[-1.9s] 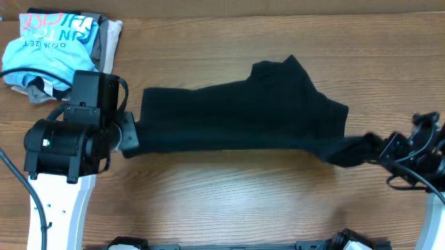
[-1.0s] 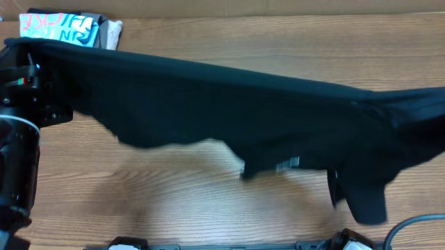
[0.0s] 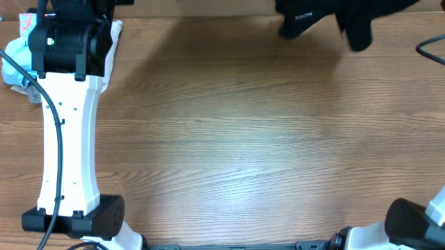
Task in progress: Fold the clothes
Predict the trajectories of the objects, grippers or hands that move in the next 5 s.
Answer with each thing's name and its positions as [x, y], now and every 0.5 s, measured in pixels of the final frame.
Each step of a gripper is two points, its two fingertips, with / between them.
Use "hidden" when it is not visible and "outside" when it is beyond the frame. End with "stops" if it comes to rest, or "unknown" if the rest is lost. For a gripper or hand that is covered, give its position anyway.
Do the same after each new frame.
black t-shirt: [313, 6] [274, 52] [253, 71] [249, 86] [245, 106] [243, 112] [243, 110] stops
robot's left gripper: outside [131, 64]/[131, 64] [131, 88]/[131, 88] [131, 106]/[132, 106] [132, 163]/[133, 163] [129, 158]/[129, 158] [139, 138]/[139, 138] [147, 124]/[147, 124] [148, 111]/[148, 111] [147, 119]/[148, 119] [130, 126]/[159, 120]
robot's right gripper: outside [378, 54]/[378, 54] [359, 99]/[359, 100] [360, 132]/[360, 132] [354, 155]/[354, 155] [354, 155]/[354, 155] [349, 142]/[349, 142] [337, 121]/[338, 121] [336, 119]/[337, 120] [335, 125]/[335, 125] [334, 116]/[348, 123]

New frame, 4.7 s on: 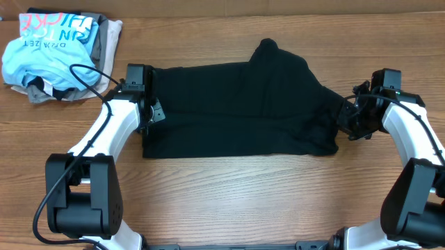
robot's left gripper: [141, 122]/[154, 117] [130, 85]/[163, 81] [146, 46]/[176, 46] [140, 58]/[168, 61] [141, 66]/[165, 69] [151, 72]/[156, 73] [151, 81]/[151, 81] [148, 77]/[148, 77] stops
robot's right gripper: [330, 123]/[340, 128] [345, 81]/[367, 90] [337, 62]/[362, 67] [335, 63]/[360, 68] [337, 66]/[359, 69] [338, 51]/[355, 52] [291, 25]/[310, 24] [283, 48]/[303, 48] [289, 55]/[302, 56] [297, 67]/[297, 67] [270, 90]/[270, 90]

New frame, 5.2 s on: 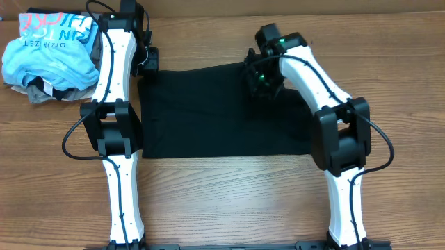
black t-shirt: [236, 112] [236, 112] [235, 112] [235, 112] [235, 112] [239, 105] [245, 94] [246, 100] [247, 107] stops
robot's left gripper: [148, 74]/[148, 74] [148, 72]/[148, 72] [148, 70]/[148, 70] [148, 70]/[148, 70] [148, 70]/[148, 70] [148, 65]/[149, 65] [150, 67]/[150, 67] [134, 72]/[135, 72] [135, 83]/[135, 83] [112, 94]/[138, 94] [95, 53]/[132, 50]
robot's right gripper: [251, 98]/[259, 96] [282, 64]/[298, 65] [277, 66]/[291, 68] [272, 61]/[282, 62] [271, 65]/[278, 66] [296, 35]/[296, 35] [301, 34]/[301, 34] [307, 72]/[307, 72] [306, 88]/[306, 88] [304, 102]/[317, 105] [324, 52]/[354, 58]

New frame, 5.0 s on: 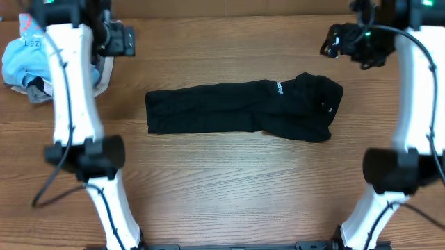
black t-shirt: [250, 108] [250, 108] [250, 108] [250, 108] [250, 108] [244, 108] [227, 109] [224, 110] [232, 110] [239, 110] [243, 109]
robot's left gripper: [95, 53]/[132, 50] [106, 62]/[143, 58] [136, 94]/[167, 91] [146, 111]/[174, 112] [154, 109]/[166, 110] [152, 121]/[153, 121] [131, 102]/[132, 101] [128, 92]/[129, 92] [144, 89]/[145, 89] [191, 105]/[192, 105] [211, 106]/[211, 106]
robot's right gripper: [324, 52]/[354, 58] [332, 54]/[365, 59] [311, 76]/[342, 80] [305, 76]/[336, 79] [305, 77]/[336, 80] [309, 76]/[326, 78] [297, 100]/[297, 100] [296, 119]/[296, 119] stops

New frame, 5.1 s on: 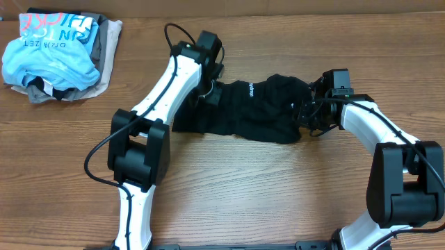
black t-shirt: [243, 109] [243, 109] [233, 110] [220, 110] [226, 110] [246, 110] [248, 110] [247, 110] [249, 111] [257, 112] [265, 114]
robot's left gripper: [208, 104]/[209, 104] [182, 89]/[183, 89] [155, 92]/[156, 92] [132, 92]/[132, 92] [154, 85]/[155, 85] [210, 88]/[219, 90] [208, 95]/[239, 101] [170, 57]/[205, 57] [170, 59]/[205, 58] [166, 59]/[201, 58] [162, 57]/[197, 56]
robot's right gripper: [296, 119]/[296, 119] [296, 119]/[296, 119] [296, 120]/[296, 120] [296, 120]/[296, 120] [296, 120]/[296, 120] [297, 122]/[297, 122] [292, 117]/[304, 122] [292, 104]/[313, 114] [292, 108]/[297, 111] [326, 116]/[326, 117] [315, 85]/[315, 85]

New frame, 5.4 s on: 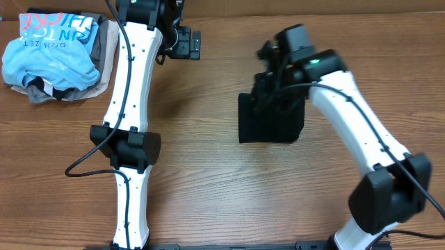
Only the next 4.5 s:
black t-shirt: [272, 115] [263, 118] [259, 119] [259, 118] [259, 118] [259, 118] [255, 121] [250, 124] stops
robot's left gripper: [159, 55]/[194, 54] [148, 51]/[183, 49] [145, 50]/[180, 47] [145, 50]/[180, 47] [141, 49]/[177, 46] [129, 52]/[164, 48] [128, 52]/[164, 48] [122, 52]/[157, 47] [132, 62]/[166, 56] [205, 98]/[235, 98]
robot's right gripper: [251, 96]/[252, 96] [213, 127]/[225, 124] [216, 105]/[237, 100] [233, 91]/[255, 88] [228, 100]/[249, 99] [233, 107]/[250, 108] [245, 120]/[246, 120] [225, 139]/[237, 138] [250, 94]/[281, 101] [305, 75]/[336, 90]

